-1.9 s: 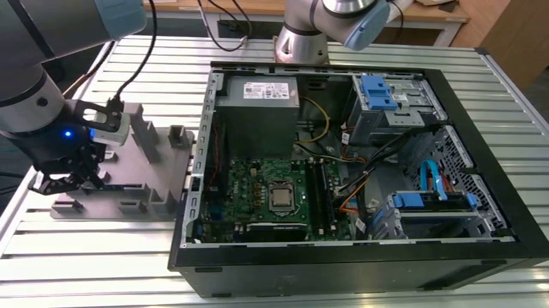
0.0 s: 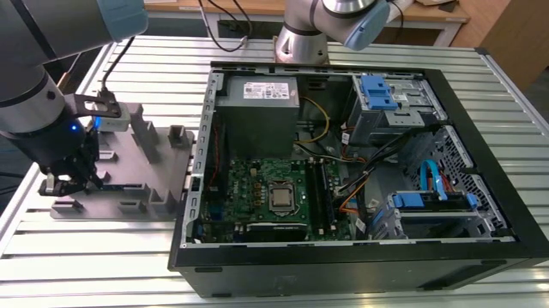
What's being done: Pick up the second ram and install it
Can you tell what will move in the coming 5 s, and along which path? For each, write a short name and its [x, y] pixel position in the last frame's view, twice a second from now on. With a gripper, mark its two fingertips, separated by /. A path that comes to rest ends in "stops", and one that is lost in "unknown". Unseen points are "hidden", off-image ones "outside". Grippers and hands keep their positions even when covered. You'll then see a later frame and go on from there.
gripper: [95, 187]/[95, 187] [96, 187]/[95, 188] [98, 181]/[93, 193] [100, 181]/[95, 193] [103, 182]/[98, 194] [107, 184]/[102, 196] [108, 185]/[104, 197] [108, 185]/[104, 196] [107, 190]/[106, 192] stops

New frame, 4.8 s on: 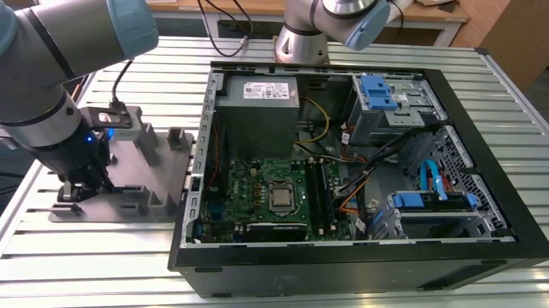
RAM stick: [105, 190] [105, 190] [104, 189] [102, 186] [100, 184] [97, 181] [96, 179] [94, 177] [92, 175] [90, 173] [87, 170]
gripper: [107, 190]/[106, 191] [107, 191]/[107, 191] [107, 190]/[106, 191] [104, 187]/[104, 187] [101, 183]/[101, 184] [99, 181]/[99, 181] [97, 179]/[97, 179] [95, 177]/[95, 177] [94, 175]/[93, 175] [92, 172]/[92, 173] [90, 170]/[90, 170]

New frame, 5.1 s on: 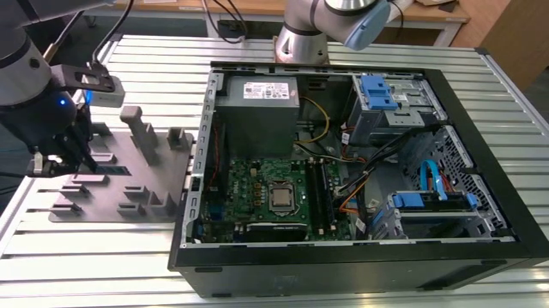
RAM stick: [87, 169] [84, 166] [81, 163] [78, 159] [75, 157] [73, 154] [71, 151] [68, 147] [66, 144] [63, 140] [60, 137]
gripper: [89, 170]/[89, 170] [87, 167]/[87, 167] [84, 163]/[84, 163] [81, 160]/[81, 160] [79, 157]/[79, 157] [76, 154]/[76, 154] [74, 150]/[73, 151] [71, 147]/[70, 147] [68, 143]/[68, 144] [65, 140]/[65, 141] [62, 137]/[62, 137]

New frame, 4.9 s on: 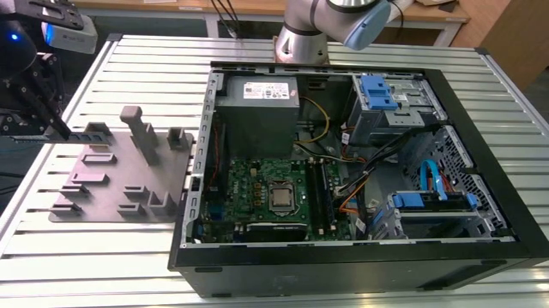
RAM stick: [61, 138] [57, 134] [54, 130] [51, 127] [47, 122] [43, 118] [39, 115] [46, 114] [53, 114] [59, 114] [67, 114]
gripper: [63, 138]/[63, 138] [60, 134]/[60, 134] [57, 130]/[57, 131] [54, 127]/[54, 127] [51, 123]/[51, 123] [48, 119]/[48, 120] [44, 115]/[44, 116] [44, 115]/[44, 115] [50, 115]/[50, 115] [64, 115]/[64, 116] [77, 115]/[77, 116]

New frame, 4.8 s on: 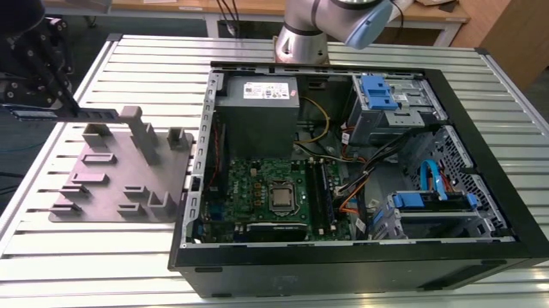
RAM stick: [63, 114] [73, 114] [83, 114] [92, 114] [101, 114] [110, 114] [118, 114] [129, 115] [141, 115] [153, 115] [164, 115]
gripper: [72, 115]/[72, 116] [84, 115]/[83, 116] [93, 115]/[93, 116] [101, 116]/[101, 116] [109, 116]/[109, 116] [117, 116]/[117, 116] [126, 116]/[126, 116] [137, 116]/[137, 116] [148, 116]/[148, 116] [160, 116]/[160, 117] [171, 116]/[171, 117]

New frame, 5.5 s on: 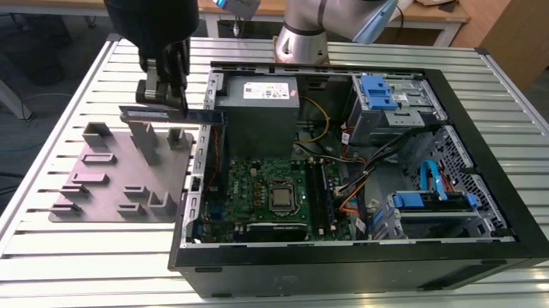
RAM stick: [173, 116] [182, 116] [190, 116] [200, 116] [209, 116] [216, 116] [222, 116] [228, 116] [235, 116] [242, 116] [248, 116]
gripper: [180, 117]/[180, 117] [189, 117]/[189, 117] [198, 117]/[198, 117] [207, 117]/[207, 117] [215, 117]/[215, 117] [222, 117]/[222, 117] [228, 117]/[228, 117] [235, 117]/[235, 118] [241, 117]/[241, 118] [248, 117]/[248, 118] [255, 117]/[255, 118]

